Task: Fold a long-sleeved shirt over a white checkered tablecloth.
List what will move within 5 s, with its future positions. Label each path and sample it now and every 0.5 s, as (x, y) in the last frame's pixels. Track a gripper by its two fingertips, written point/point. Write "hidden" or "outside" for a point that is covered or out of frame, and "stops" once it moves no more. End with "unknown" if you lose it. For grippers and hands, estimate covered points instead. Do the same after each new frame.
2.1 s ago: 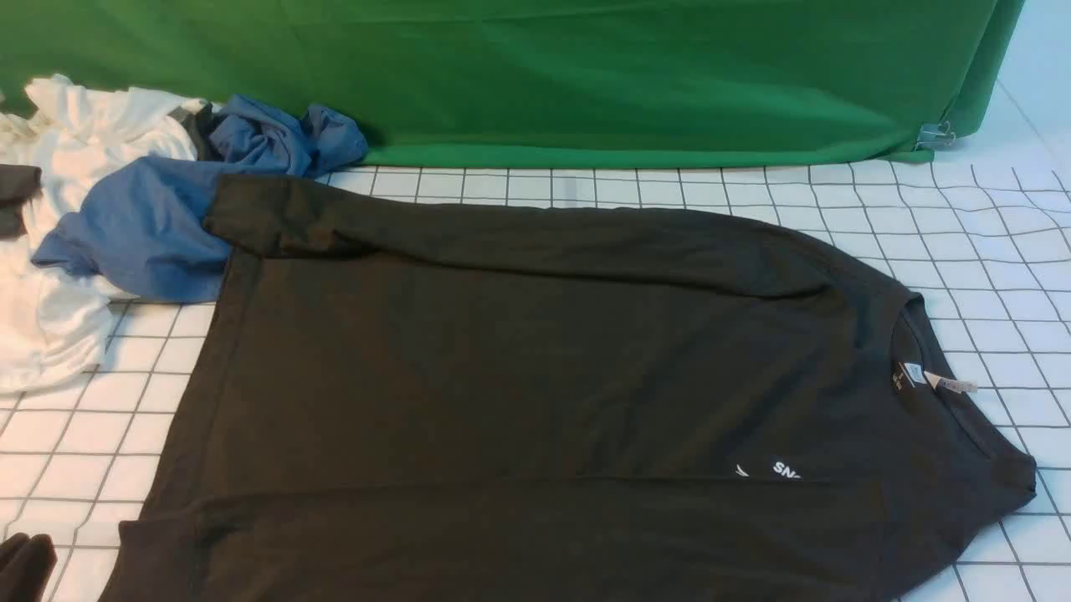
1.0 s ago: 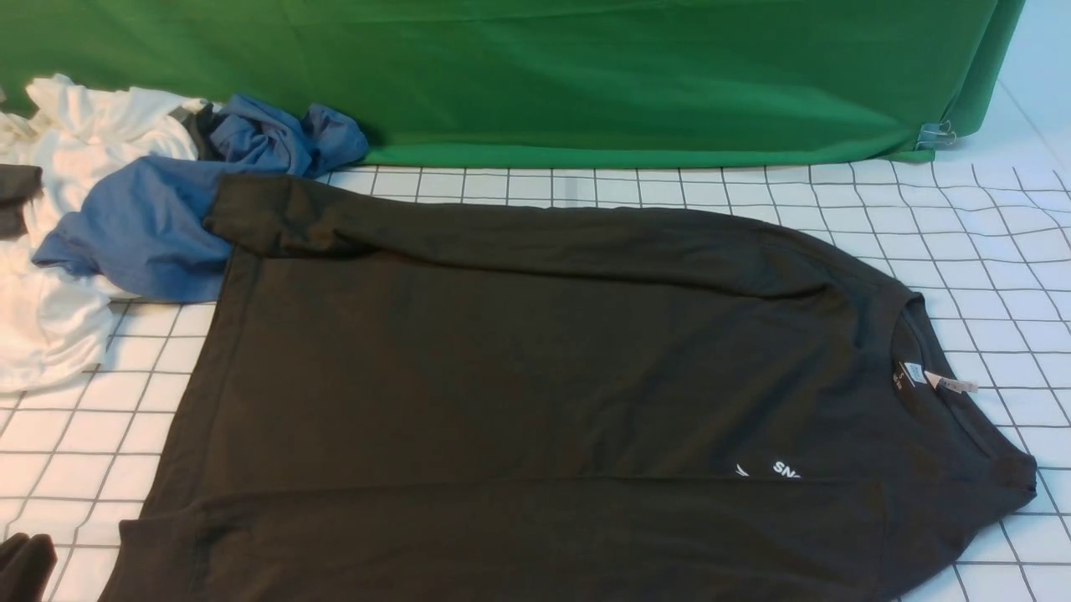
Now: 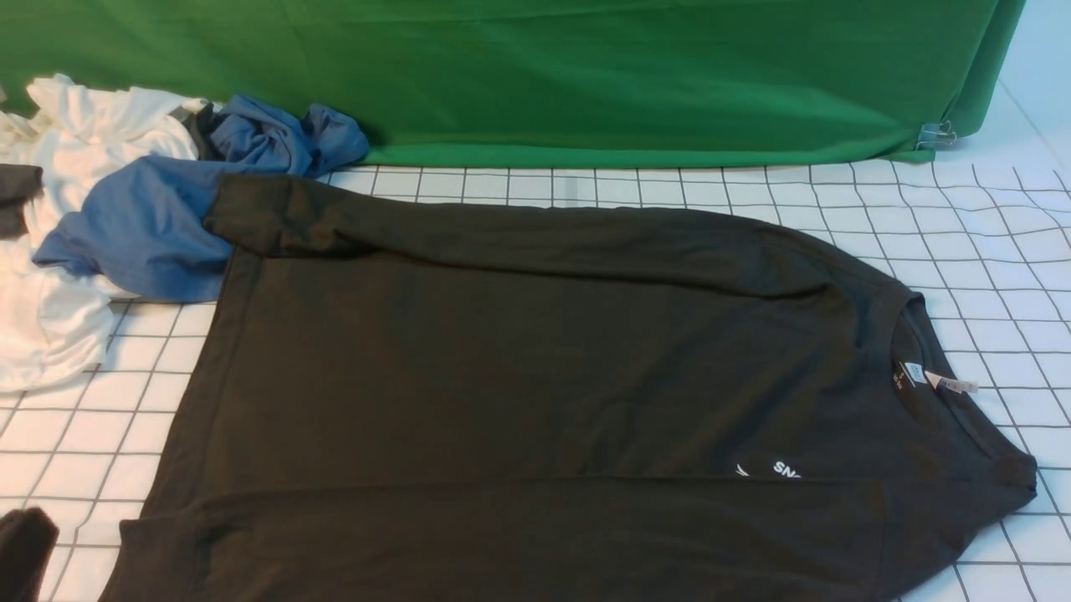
robot's left gripper: (9, 529)/(15, 529) (8, 504)/(8, 501) outside outside (90, 368)/(96, 369) (51, 506)/(96, 509) (63, 517)/(158, 509) (92, 518)/(164, 517) (118, 515)/(128, 515) (126, 468)/(129, 469) (133, 185)/(136, 186)

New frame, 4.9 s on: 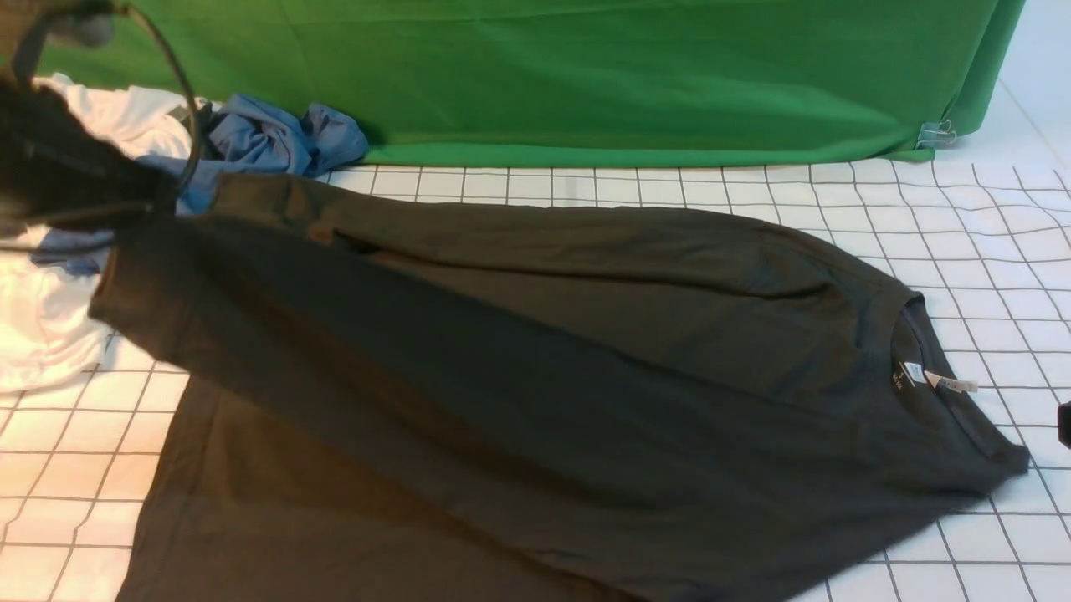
robot's left gripper: (124, 209)/(128, 210) (174, 253)/(178, 254) (152, 264)/(208, 275) (139, 71)/(228, 86) (196, 159)/(267, 165) (199, 205)/(264, 206) (234, 207)/(242, 207) (216, 145)/(218, 145) (196, 203)/(259, 210) (227, 222)/(229, 223) (196, 125)/(198, 125)

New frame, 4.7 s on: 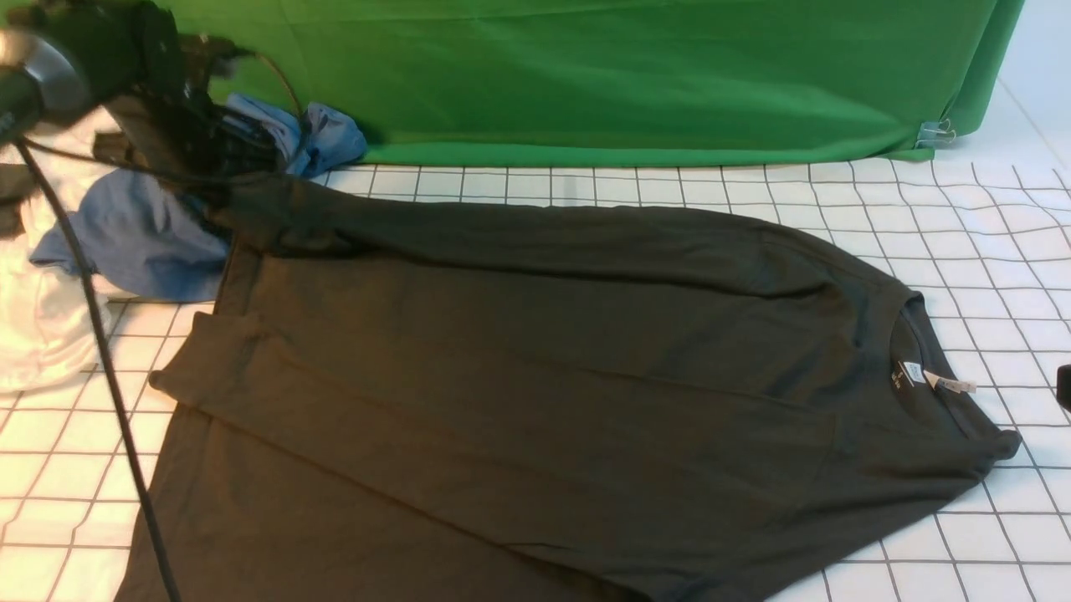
robot's left gripper: (219, 195)/(220, 195) (183, 102)/(184, 102) (84, 210)/(86, 210) (101, 432)/(103, 432) (60, 424)/(133, 420) (190, 524)/(264, 585) outside outside outside outside (121, 587)/(122, 589)
robot's right gripper: outside outside outside outside outside (948, 376)/(955, 370) (820, 555)/(858, 457) (811, 532)/(846, 449) (806, 525)/(842, 443) (806, 524)/(842, 442) (884, 476)/(927, 401)

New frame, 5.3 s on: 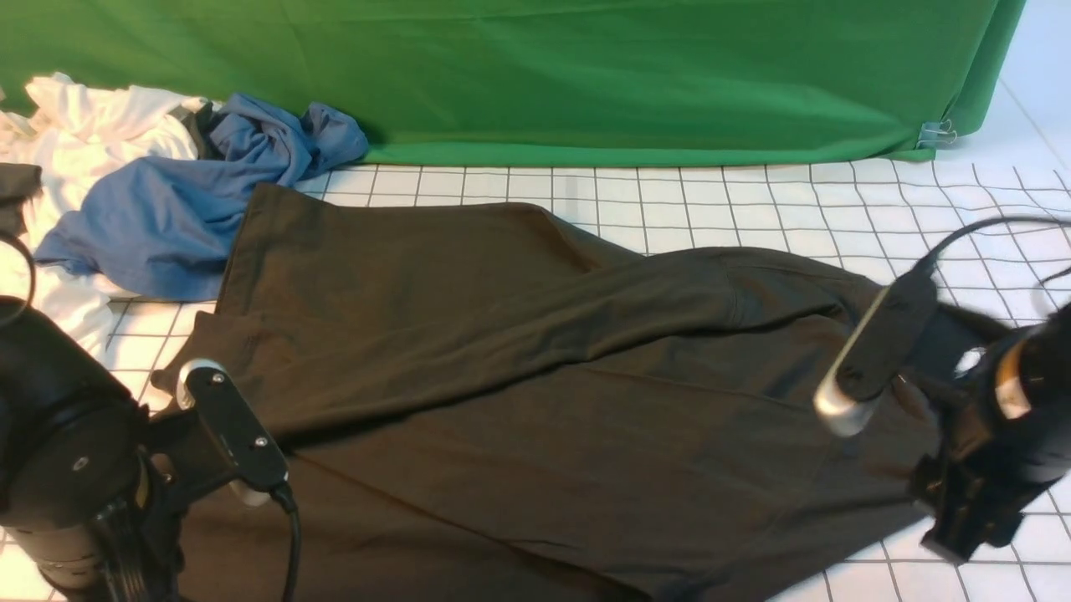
black long-sleeved shirt: (522, 411) (522, 411) (522, 411) (522, 405) (527, 355) (527, 348) (527, 348) (527, 348) (527, 348) (535, 321) (544, 280)
robot's left gripper: (143, 582)/(144, 583) (158, 577)/(159, 579) (157, 575)/(157, 577) (96, 546)/(97, 547) (129, 270)/(131, 271) (191, 206)/(192, 207) (179, 376)/(196, 398) (183, 368)/(220, 430) (210, 412)/(214, 419) (179, 202)/(181, 204) (187, 114)/(189, 116)
robot's right gripper: (862, 486)/(898, 421) (776, 525)/(796, 464) (784, 505)/(785, 502) (837, 468)/(839, 465) (815, 288)/(817, 286) (779, 218)/(780, 216) (782, 233)/(784, 230) (775, 232)/(776, 230) (775, 231)/(777, 229) (774, 213)/(776, 210) (802, 151)/(804, 149)

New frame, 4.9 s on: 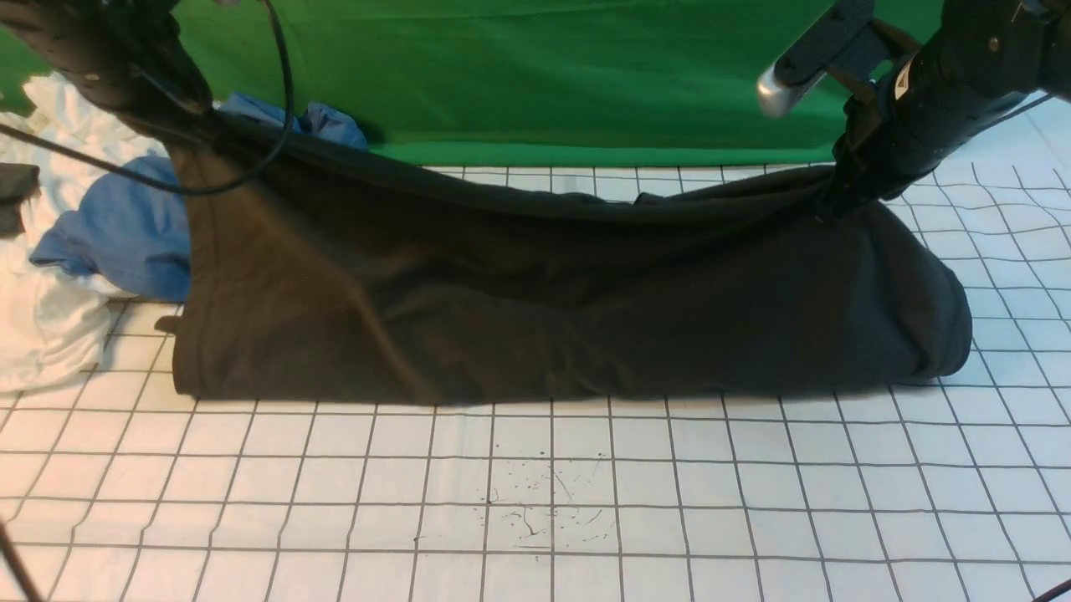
black long-sleeved shirt: (544, 281) (547, 276) (546, 284) (544, 298) (544, 299) (544, 299) (544, 299) (544, 299) (544, 299) (554, 298) (673, 276)
robot's left gripper: (179, 115)/(181, 117) (226, 129)/(228, 131) (231, 141)/(233, 143) (202, 73)/(249, 101) (268, 74)/(319, 87) (339, 270)/(340, 270) (283, 231)/(283, 231) (301, 184)/(302, 185) (305, 182)/(306, 182) (306, 182)/(306, 182) (297, 160)/(297, 160)
robot's right gripper: (800, 155)/(802, 152) (799, 146)/(802, 144) (776, 160)/(786, 153) (772, 143)/(813, 119) (797, 110)/(819, 103) (727, 236)/(728, 235) (831, 199)/(878, 190) (847, 281)/(920, 271) (831, 294)/(868, 292) (900, 244)/(905, 244) (966, 45)/(972, 43)

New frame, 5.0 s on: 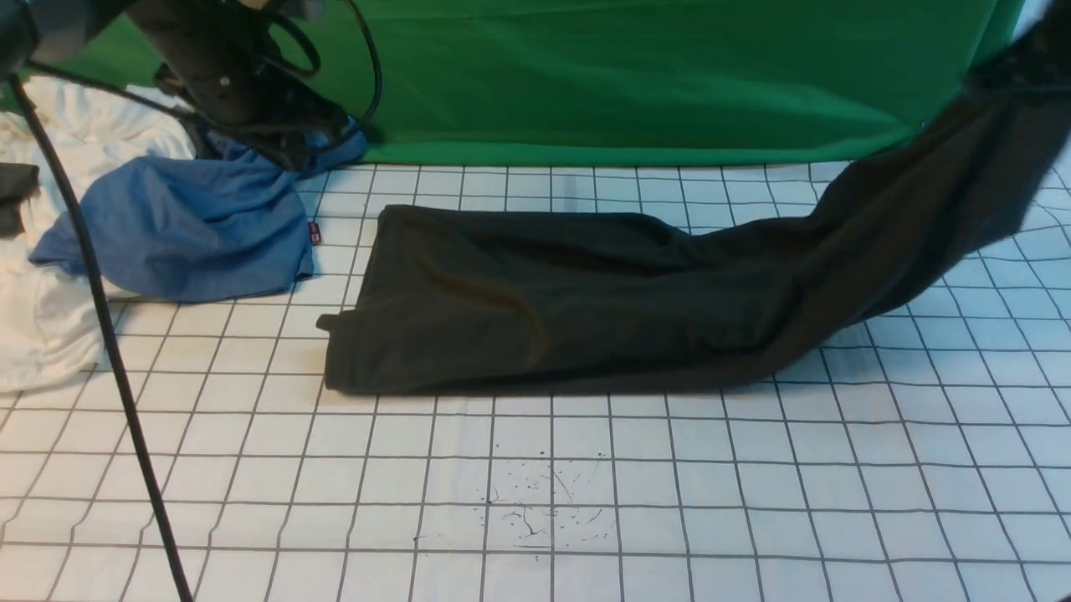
black long-sleeved shirt: (673, 276) (569, 281) (538, 292) (533, 304) (532, 306) (532, 306) (532, 306) (518, 301) (469, 283) (472, 292) (474, 297)
robot's left gripper: (297, 160)/(297, 160) outside outside outside (391, 122)/(392, 122) (439, 234)/(491, 252) (474, 263)/(504, 272) (451, 210)/(452, 210) (347, 220)/(350, 221) (338, 173)/(393, 180) (327, 128)/(355, 133)
robot's right gripper: (966, 45)/(972, 43) (519, 44)/(524, 41) (328, 148)/(342, 144) (297, 173)/(345, 158) (615, 13)/outside (670, 97)/(722, 65) (673, 140)/(723, 107) (671, 134)/(721, 101) (665, 118)/(716, 85) (664, 113)/(714, 79) (556, 163)/(557, 162)

